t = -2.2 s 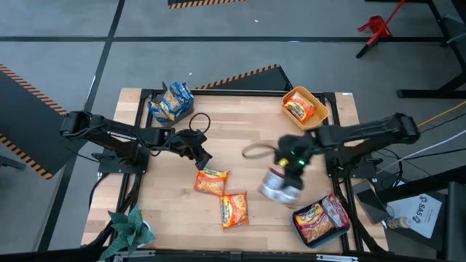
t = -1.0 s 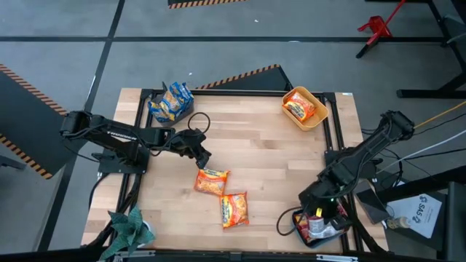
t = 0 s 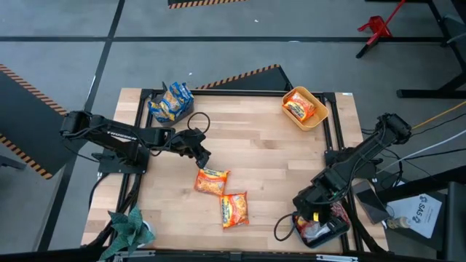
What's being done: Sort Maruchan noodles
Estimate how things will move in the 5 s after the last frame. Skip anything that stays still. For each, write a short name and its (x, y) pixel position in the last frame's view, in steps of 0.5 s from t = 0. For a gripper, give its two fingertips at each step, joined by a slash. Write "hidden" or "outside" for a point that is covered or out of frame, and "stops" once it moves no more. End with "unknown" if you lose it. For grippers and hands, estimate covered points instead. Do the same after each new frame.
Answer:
robot's left gripper: (211, 154)/(211, 154) (211, 154)/(211, 154) (211, 154)/(211, 154) (211, 152)/(211, 152) (211, 151)/(211, 151) (211, 152)/(211, 152) (211, 152)/(211, 152) (206, 176)/(206, 176) (198, 176)/(198, 176) (200, 180)/(200, 180) (203, 177)/(203, 177)
robot's right gripper: (322, 227)/(318, 223) (323, 227)/(318, 221) (324, 227)/(324, 227) (328, 229)/(327, 229) (329, 229)/(328, 229) (319, 222)/(315, 218) (297, 205)/(295, 200) (244, 175)/(245, 170) (225, 176)/(229, 170) (226, 169)/(231, 164) (225, 168)/(230, 164)

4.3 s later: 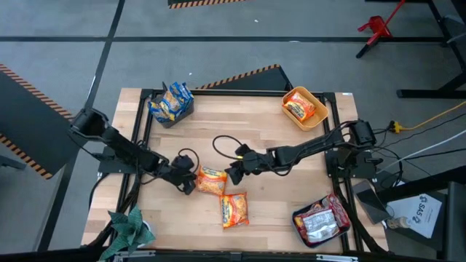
orange noodle packet: (211, 180) (211, 181) (212, 181) (212, 181) (212, 180) (211, 178) (211, 178) (216, 170) (252, 116) (285, 99) (298, 102)
robot's left gripper: (198, 178)/(198, 178) (202, 175)/(202, 175) (204, 179)/(204, 179) (203, 181)/(203, 181) (202, 180)/(202, 180) (204, 176)/(204, 176) (206, 177)/(206, 177) (205, 176)/(205, 176) (203, 162)/(203, 162) (204, 153)/(204, 153) (205, 151)/(205, 151)
robot's right gripper: (225, 170)/(230, 166) (225, 169)/(231, 164) (225, 168)/(231, 164) (224, 176)/(231, 173) (220, 172)/(229, 168) (213, 177)/(221, 174) (214, 177)/(217, 176) (216, 170)/(219, 169) (250, 117)/(253, 117) (284, 98)/(287, 101) (300, 97)/(302, 100)

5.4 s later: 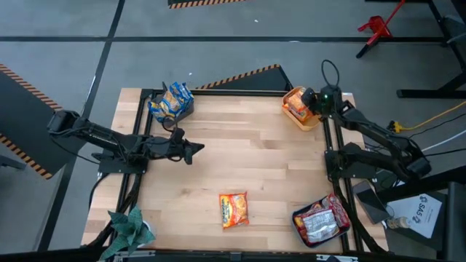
robot's left gripper: (205, 146)/(205, 146) (205, 147)/(205, 147) (205, 148)/(205, 148) (207, 159)/(207, 159) (223, 197)/(223, 197) (219, 206)/(219, 206) stops
robot's right gripper: (302, 99)/(305, 103) (302, 94)/(307, 100) (313, 94)/(319, 101) (300, 93)/(304, 97) (277, 132)/(281, 132) (266, 169)/(272, 167) (258, 185)/(264, 183) (252, 189)/(258, 186) (254, 198)/(260, 195) (241, 208)/(247, 204) (234, 207)/(241, 204)

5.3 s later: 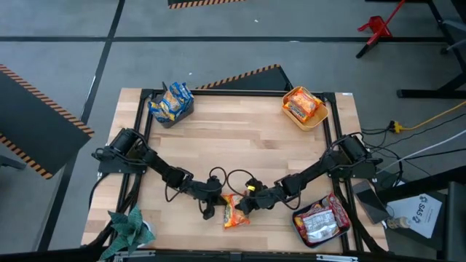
orange noodle packet: (236, 210) (235, 196) (234, 182) (272, 148) (311, 115) (317, 112) (315, 112) stops
robot's left gripper: (225, 203)/(225, 203) (226, 203)/(226, 203) (219, 182)/(219, 182) (218, 176)/(218, 176) (217, 176)/(217, 176) (217, 176)/(217, 176) (216, 177)/(216, 177) (216, 176)/(216, 176) (216, 176)/(216, 176) (215, 173)/(215, 173) (215, 170)/(215, 170)
robot's right gripper: (235, 206)/(239, 204) (235, 207)/(236, 207) (233, 182)/(234, 181) (267, 129)/(268, 129) (311, 113)/(312, 113) (328, 112)/(329, 113) (325, 111)/(326, 111) (319, 114)/(321, 115) (318, 110)/(323, 115) (318, 107)/(324, 110) (320, 111)/(324, 113)

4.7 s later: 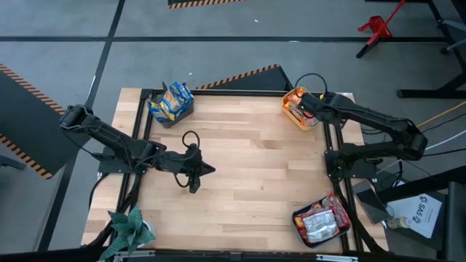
robot's left gripper: (215, 170)/(215, 170) (215, 170)/(215, 170) (215, 169)/(215, 169) (209, 157)/(209, 157) (172, 143)/(172, 143) (158, 145)/(158, 145) (165, 158)/(165, 158) (170, 164)/(170, 164) (175, 166)/(175, 166) stops
robot's right gripper: (319, 110)/(324, 113) (317, 107)/(321, 109) (320, 109)/(323, 111) (322, 97)/(326, 98) (298, 94)/(301, 93) (277, 142)/(277, 138) (293, 144)/(292, 141) (301, 139)/(301, 135) (292, 142)/(293, 139) stops

